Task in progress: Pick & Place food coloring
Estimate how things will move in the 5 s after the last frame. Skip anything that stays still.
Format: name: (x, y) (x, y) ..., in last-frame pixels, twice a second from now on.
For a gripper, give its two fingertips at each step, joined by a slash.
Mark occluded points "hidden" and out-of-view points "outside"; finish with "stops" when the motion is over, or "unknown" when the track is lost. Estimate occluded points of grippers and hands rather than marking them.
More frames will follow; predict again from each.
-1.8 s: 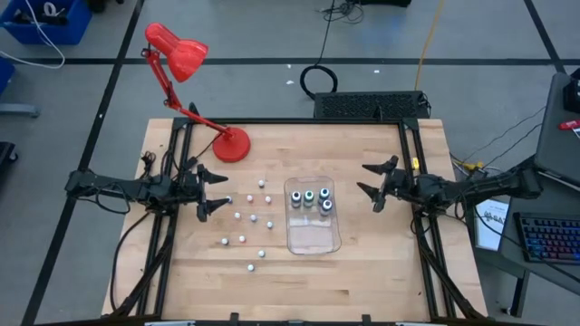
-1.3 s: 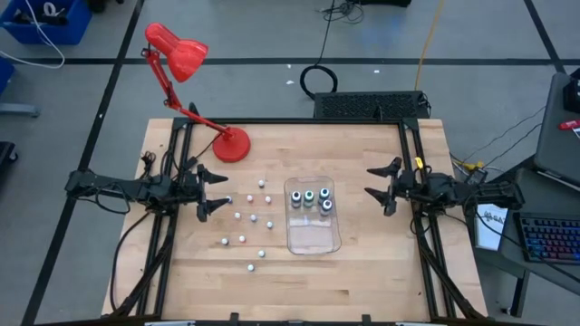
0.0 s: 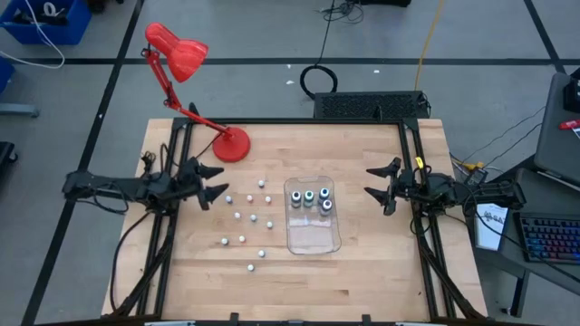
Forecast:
robot's left gripper: (226, 169)/(230, 184) (251, 159)/(261, 176) (254, 170)/(264, 188) (255, 174)/(265, 191) (256, 175)/(266, 192) (256, 174)/(266, 190) (257, 176)/(265, 190) stops

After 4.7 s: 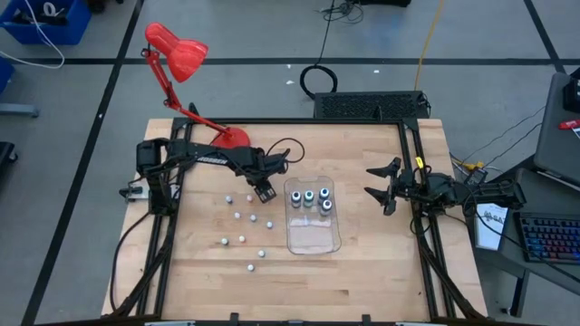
robot's left gripper: (258, 179)/(263, 187) (261, 179)/(265, 186) (258, 180)/(262, 186) (258, 180)/(262, 187) (260, 182)/(261, 185) (263, 178)/(265, 181) (292, 196)/(292, 201) (303, 215)/(303, 219) stops

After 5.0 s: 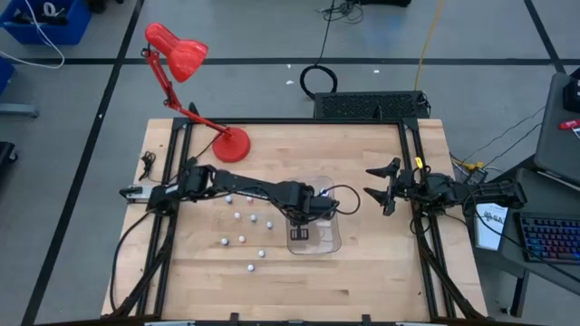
robot's left gripper: (300, 215)/(301, 219) (300, 211)/(300, 215) (304, 227)/(304, 231) (303, 231)/(303, 235) (301, 232)/(301, 236) (295, 226)/(295, 230) (294, 226)/(295, 233) (302, 224)/(303, 231) (307, 209)/(307, 217) (282, 192)/(282, 201) (247, 177)/(249, 185)

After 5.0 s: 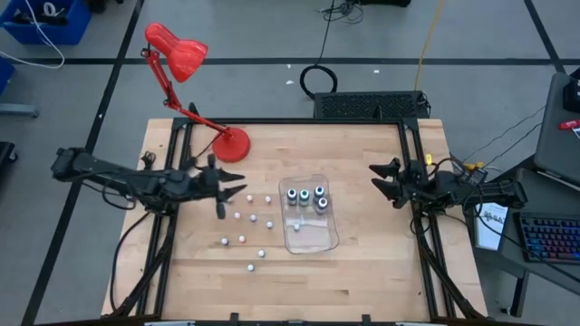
large dark food coloring bottle: (292, 197) (292, 197) (292, 197) (292, 197) (292, 197) (292, 196) (296, 197) (317, 211) (324, 216) (325, 213) (326, 209)
robot's left gripper: (247, 177)/(249, 185) (230, 172)/(232, 180) stops
robot's right gripper: (366, 181)/(366, 170) (362, 174)/(366, 167) (321, 178)/(326, 161) (289, 198)/(290, 181) (291, 200)/(292, 184) (290, 198)/(291, 186) (287, 193)/(287, 187) (319, 208)/(320, 202) (324, 218)/(325, 212) (325, 207)/(326, 201) (325, 200)/(326, 194)

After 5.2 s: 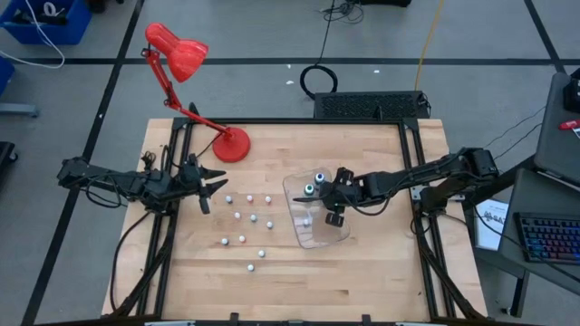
large dark food coloring bottle: (326, 207) (325, 206) (321, 204) (310, 197) (309, 199) (309, 199) hidden hidden hidden hidden hidden
robot's right gripper: (325, 200)/(327, 194) (322, 205)/(327, 190) (318, 204)/(323, 188) (311, 195)/(314, 179) (307, 199)/(309, 183) (305, 195)/(307, 181) (303, 195)/(304, 189) (310, 184)/(311, 178) (306, 181)/(307, 175) (307, 185)/(308, 180) (304, 188)/(307, 176)

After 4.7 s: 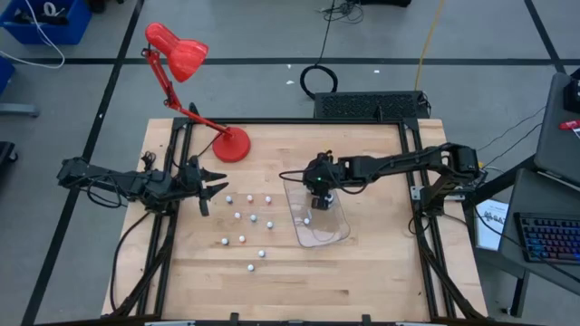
robot's left gripper: (229, 175)/(231, 183) (229, 176)/(231, 183) (229, 176)/(231, 183) (233, 179)/(235, 186) (235, 179)/(236, 186) (235, 178)/(237, 186) (257, 184)/(259, 191) (271, 194)/(274, 204) (268, 193)/(271, 204) (268, 194)/(270, 202) (268, 196)/(269, 199)
robot's right gripper: (308, 186)/(308, 180) (303, 188)/(307, 171) (326, 192)/(329, 174) (360, 195)/(360, 176) (366, 193)/(368, 176) stops

